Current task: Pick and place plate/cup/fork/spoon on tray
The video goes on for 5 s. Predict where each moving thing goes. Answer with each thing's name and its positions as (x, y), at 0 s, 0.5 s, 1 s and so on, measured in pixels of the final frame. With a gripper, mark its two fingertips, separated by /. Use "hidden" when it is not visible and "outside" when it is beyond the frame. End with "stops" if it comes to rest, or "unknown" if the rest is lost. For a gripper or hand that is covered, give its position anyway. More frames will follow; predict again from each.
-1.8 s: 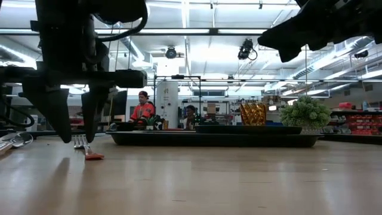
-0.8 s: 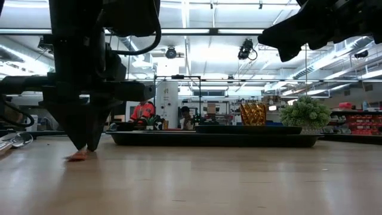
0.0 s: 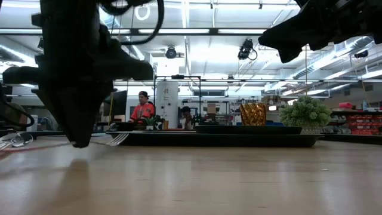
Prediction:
fork with red handle: (67, 144) (88, 112) (156, 117) (169, 124) hidden hidden hidden hidden hidden hidden hidden
spoon with wooden handle: (10, 145) (10, 145) (10, 145) (10, 145) (10, 145) (10, 145) (10, 145) (10, 145) (12, 145) (15, 145) (25, 145)
robot's left gripper: (79, 148)/(81, 148) (113, 113)/(114, 113) (166, 116)/(168, 116) (175, 128)/(176, 128) (173, 139)/(174, 139) (170, 137)/(178, 135) (153, 118)/(164, 116) (43, 111)/(60, 113) outside/(11, 135) outside/(10, 156) outside/(8, 156)

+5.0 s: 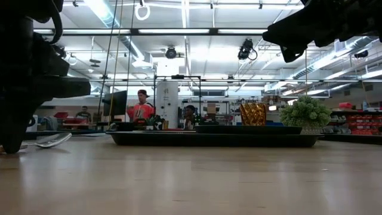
spoon with wooden handle: (25, 145) (37, 121) (97, 106) hidden hidden hidden hidden hidden hidden hidden hidden
robot's left gripper: outside/(8, 156) (34, 126)/(41, 126) (105, 106)/(110, 105) (148, 114)/(152, 113) (153, 138)/(157, 137) (153, 139)/(161, 138) (163, 111)/(172, 108) (174, 87)/(181, 84) (215, 42)/(218, 39) (222, 28)/(222, 28) (225, 16)/(227, 11)
robot's right gripper: (269, 32)/(264, 37) (268, 31)/(264, 36) (268, 28)/(263, 34) (268, 28)/(263, 34) (268, 28)/(263, 34) (268, 29)/(264, 34) (272, 24)/(267, 29) (283, 32)/(282, 33) (283, 39)/(282, 40) (279, 52)/(279, 53) (279, 53)/(278, 54)

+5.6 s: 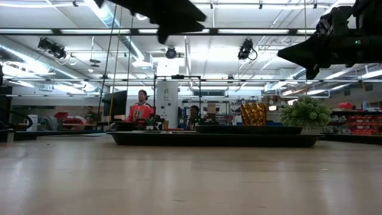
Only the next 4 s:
robot's left gripper: (206, 28)/(208, 19) (144, 17)/(141, 7) (111, 15)/(105, 6) (100, 42)/(93, 37) (92, 43)/(84, 38) (81, 23)/(69, 16) stops

